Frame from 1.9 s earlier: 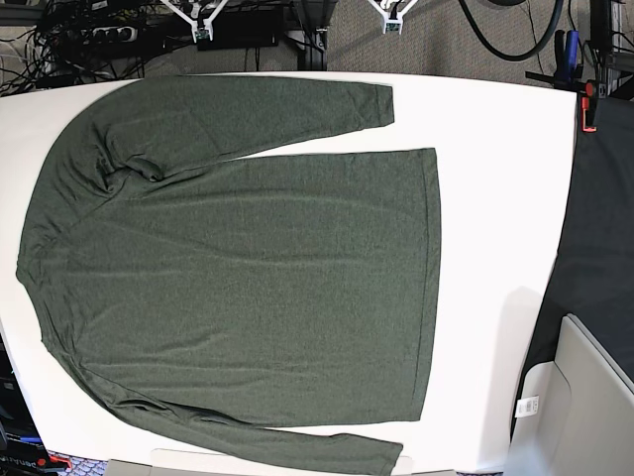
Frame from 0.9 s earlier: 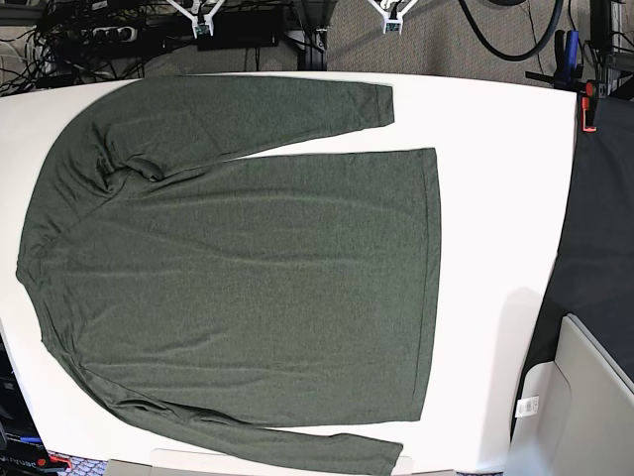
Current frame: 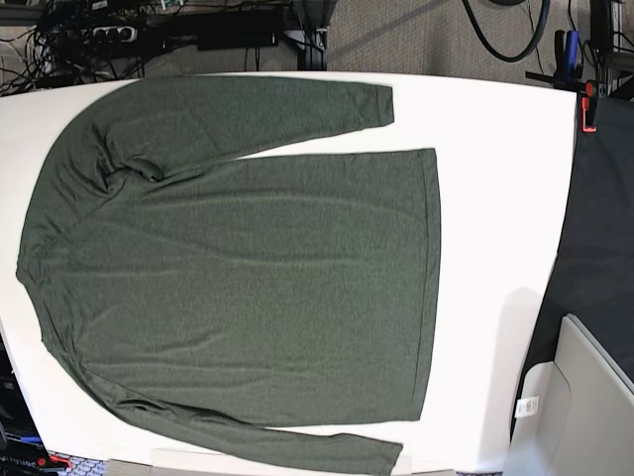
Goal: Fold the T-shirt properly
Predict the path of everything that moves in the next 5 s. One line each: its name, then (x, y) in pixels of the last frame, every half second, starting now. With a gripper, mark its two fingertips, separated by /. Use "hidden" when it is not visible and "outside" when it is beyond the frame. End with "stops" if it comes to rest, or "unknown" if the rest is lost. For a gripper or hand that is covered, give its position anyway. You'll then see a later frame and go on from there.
robot's left gripper: outside outside (457, 33)/(457, 33) (457, 59)/(457, 59) (391, 81)/(391, 81) (390, 100)/(376, 96) (390, 97)/(375, 93) (396, 80)/(379, 81) (397, 98)/(382, 101) (394, 100)/(379, 103) (379, 95)/(375, 96)
robot's right gripper: outside outside (120, 17)/(120, 17) (85, 33)/(85, 33) (83, 46)/(83, 46) (73, 55)/(63, 56) (73, 59)/(64, 60) (73, 58)/(64, 60) (73, 58)/(64, 60) (73, 58)/(64, 59) (72, 72)/(62, 73)

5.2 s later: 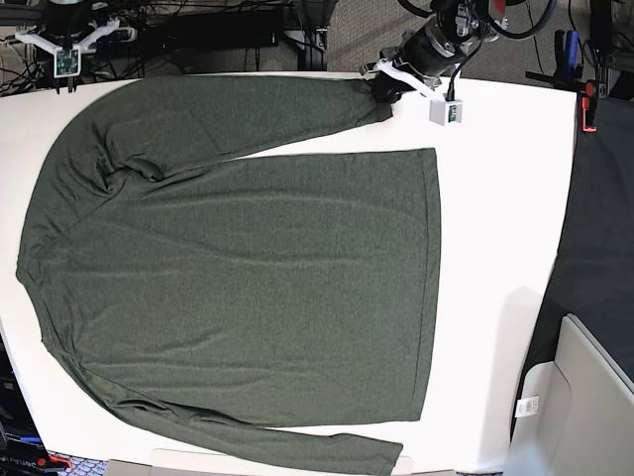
dark green long-sleeved shirt: (236, 270) (236, 270) (236, 270) (236, 270) (236, 270) (237, 267) (226, 252) (224, 261) (222, 278) stops
robot's left gripper: (379, 95)/(378, 96) (380, 96)/(378, 96) (380, 95)/(378, 96) (380, 95)/(378, 96) (380, 95)/(378, 95) (391, 89)/(389, 89) (400, 73)/(399, 73) (410, 102)/(408, 102) (411, 152)/(409, 152) (416, 181)/(414, 181) (418, 186)/(417, 186)
robot's right gripper: (71, 84)/(61, 85) (74, 103)/(55, 98) (84, 110)/(71, 101) (87, 134)/(75, 123) (95, 138)/(91, 134) (98, 103)/(97, 102) (73, 75)/(72, 75) (57, 109)/(56, 109) (46, 159)/(45, 159) (57, 187)/(57, 187) (68, 188)/(67, 188)

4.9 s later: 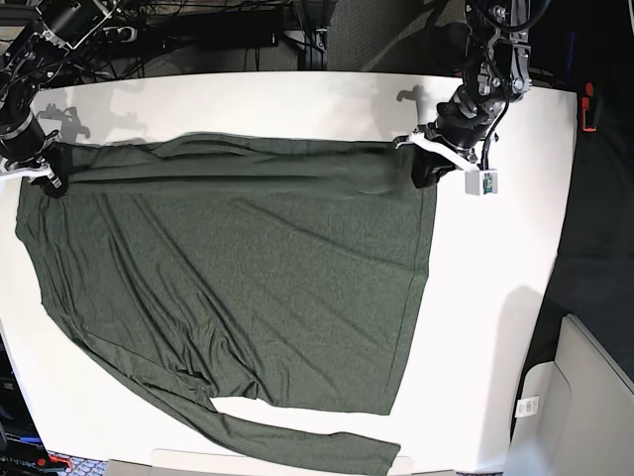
dark green long-sleeved shirt: (222, 280) (222, 280) (222, 280) (221, 280) (221, 280) (221, 280) (222, 278) (223, 278) (224, 274) (228, 250) (228, 242)
robot's left gripper: (419, 182)/(417, 183) (429, 169)/(424, 169) (425, 140)/(407, 142) (409, 132)/(392, 136) (405, 159)/(390, 165) (394, 165)/(393, 166) (401, 146)/(400, 146) (404, 145)/(403, 145) (405, 137)/(404, 138) (415, 106)/(414, 106) (429, 101)/(428, 101)
robot's right gripper: (66, 191)/(66, 190) (65, 170)/(62, 168) (69, 158)/(57, 148) (70, 158)/(57, 147) (70, 158)/(57, 147) (75, 139)/(63, 129) (85, 138)/(75, 127) (75, 162)/(70, 149) (72, 167)/(72, 166) (64, 110)/(64, 109) (53, 106)/(53, 105)

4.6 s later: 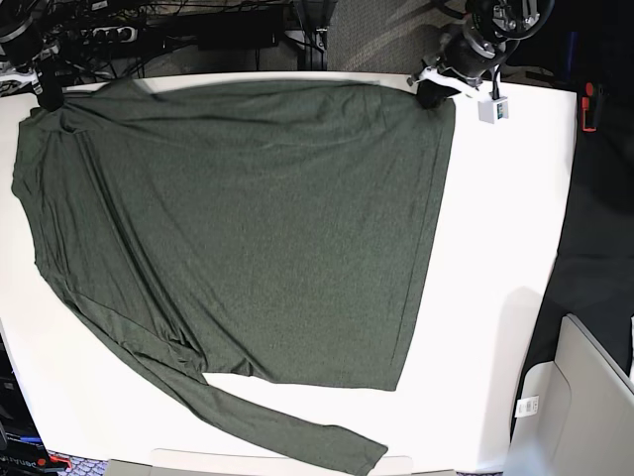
robot's left gripper: (423, 102)/(423, 102) (429, 101)/(428, 101) (429, 97)/(428, 98) (436, 86)/(428, 89) (434, 79)/(426, 82) (433, 83)/(425, 86) (424, 92)/(416, 94) (420, 90)/(409, 94) (433, 86)/(421, 91) (432, 90)/(420, 95) (432, 82)/(420, 87)
robot's right gripper: (63, 104)/(63, 103) (52, 111)/(51, 111) (46, 129)/(45, 128) (47, 128)/(46, 127) (47, 128)/(46, 127) (47, 129)/(46, 128) (49, 128)/(48, 127) stops

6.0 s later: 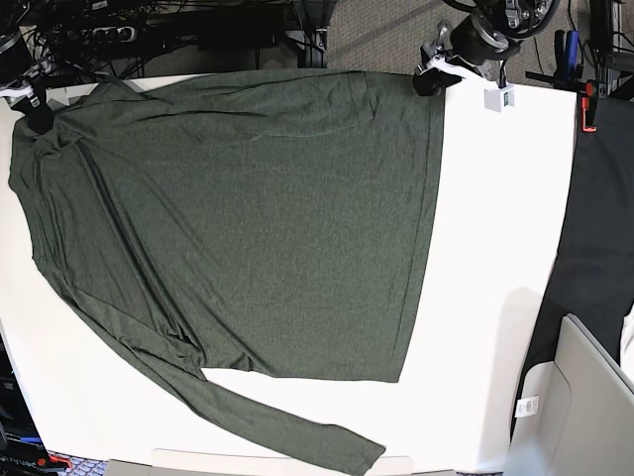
dark green long-sleeved shirt: (227, 238) (226, 239) (226, 239) (226, 239) (227, 242) (229, 255) (231, 268) (231, 275) stops
robot's left gripper: (431, 84)/(419, 89) (407, 97)/(395, 102) (404, 105)/(394, 108) (416, 115)/(415, 115) (431, 92)/(431, 92) (437, 88)/(436, 89) (440, 154)/(439, 155) (432, 201)/(431, 201) (429, 215)/(428, 216) (439, 213)/(433, 215) (426, 154)/(418, 157)
robot's right gripper: (51, 127)/(51, 126) (52, 127)/(51, 126) (55, 125)/(54, 125) (55, 125)/(54, 125) (54, 126)/(53, 125) (55, 126)/(55, 125) (36, 176)/(35, 175) (46, 214)/(46, 213) (48, 214)/(48, 214) (53, 211)/(50, 208) (56, 190)/(54, 187)

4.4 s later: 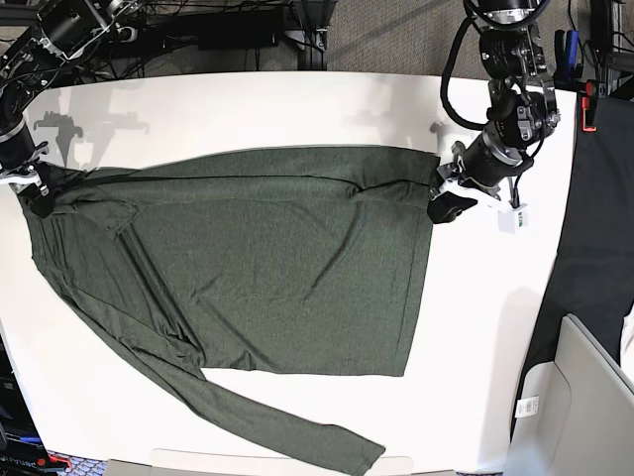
robot's left gripper: (438, 214)/(432, 216) (428, 164)/(420, 166) (420, 142)/(404, 147) (405, 143)/(390, 152) (398, 157)/(384, 167) (394, 163)/(393, 164) (413, 158)/(412, 159) (412, 154)/(411, 155) (412, 154)/(411, 155) (411, 154)/(411, 155) (407, 154)/(406, 155)
robot's right gripper: (53, 211)/(50, 208) (55, 200)/(52, 197) (61, 155)/(59, 153) (57, 157)/(55, 154) (48, 145)/(46, 142) (48, 143)/(46, 140) (54, 147)/(49, 139) (46, 163)/(43, 150) (39, 171)/(39, 158) (41, 159)/(41, 149) (25, 128)/(24, 118)

